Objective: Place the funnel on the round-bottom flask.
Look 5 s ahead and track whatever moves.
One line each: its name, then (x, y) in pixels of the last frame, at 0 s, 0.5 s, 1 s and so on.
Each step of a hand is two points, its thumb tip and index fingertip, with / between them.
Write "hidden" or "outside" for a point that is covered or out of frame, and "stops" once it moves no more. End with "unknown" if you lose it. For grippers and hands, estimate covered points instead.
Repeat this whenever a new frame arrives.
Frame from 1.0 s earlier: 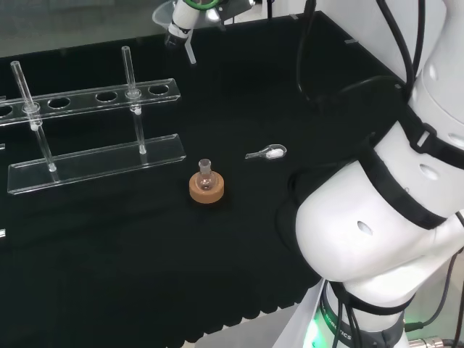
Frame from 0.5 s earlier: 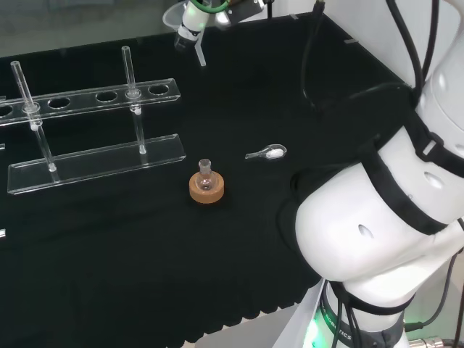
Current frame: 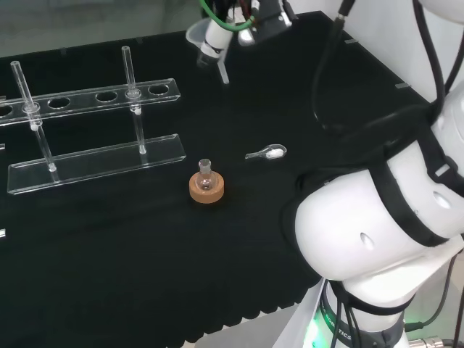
translucent plastic funnel: (210, 44) (217, 61) (225, 78) (211, 94) (193, 110) (191, 116) (195, 121) (200, 122) (199, 126) (197, 133) (202, 130)
white and black robot hand: (202, 65)/(216, 27) (206, 79)/(222, 42) (210, 94)/(228, 58) (196, 110)/(214, 73) (178, 126)/(194, 88) (176, 132)/(193, 95) (179, 136)/(198, 99) (183, 137)/(203, 101) (183, 140)/(202, 104) (180, 145)/(202, 110) (184, 140)/(207, 107)

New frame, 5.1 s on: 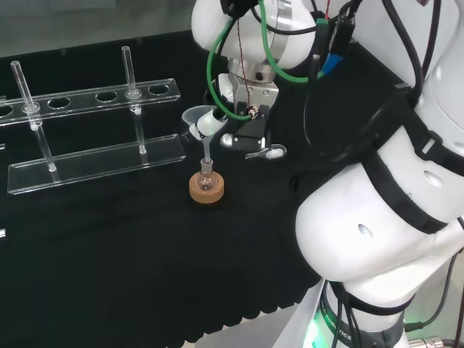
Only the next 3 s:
translucent plastic funnel: (203, 129) (205, 133) (206, 139) (200, 148) stops
white and black robot hand: (185, 138)/(208, 107) (186, 141)/(212, 111) (187, 146)/(213, 117) (182, 157)/(206, 127) (180, 156)/(208, 124) (180, 137)/(213, 97) (187, 118)/(215, 66)

